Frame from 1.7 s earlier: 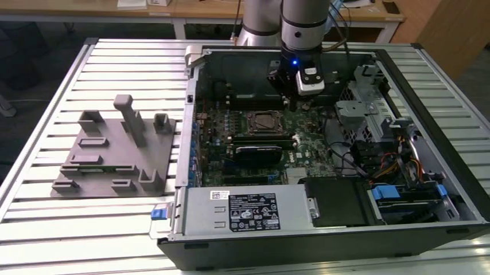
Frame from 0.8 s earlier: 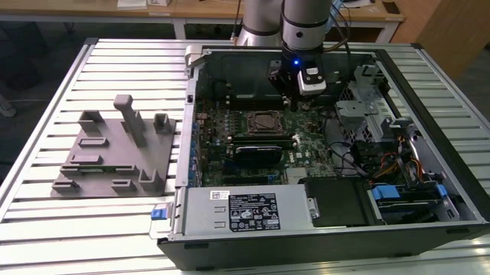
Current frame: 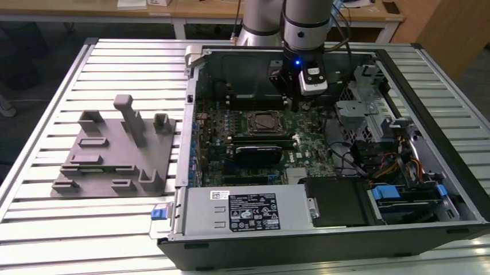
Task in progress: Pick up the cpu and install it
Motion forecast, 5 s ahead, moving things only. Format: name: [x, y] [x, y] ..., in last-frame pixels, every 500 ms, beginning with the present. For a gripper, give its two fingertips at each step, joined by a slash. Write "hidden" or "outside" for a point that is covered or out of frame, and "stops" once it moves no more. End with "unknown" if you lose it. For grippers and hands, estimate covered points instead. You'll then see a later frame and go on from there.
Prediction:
gripper: [293, 113]/[293, 113] [293, 114]/[293, 114] [294, 114]/[294, 114] [293, 114]/[293, 114] [290, 114]/[290, 114] [286, 115]/[286, 115] [282, 115]/[282, 115] [279, 115]/[278, 115] [273, 115]/[273, 115] stops

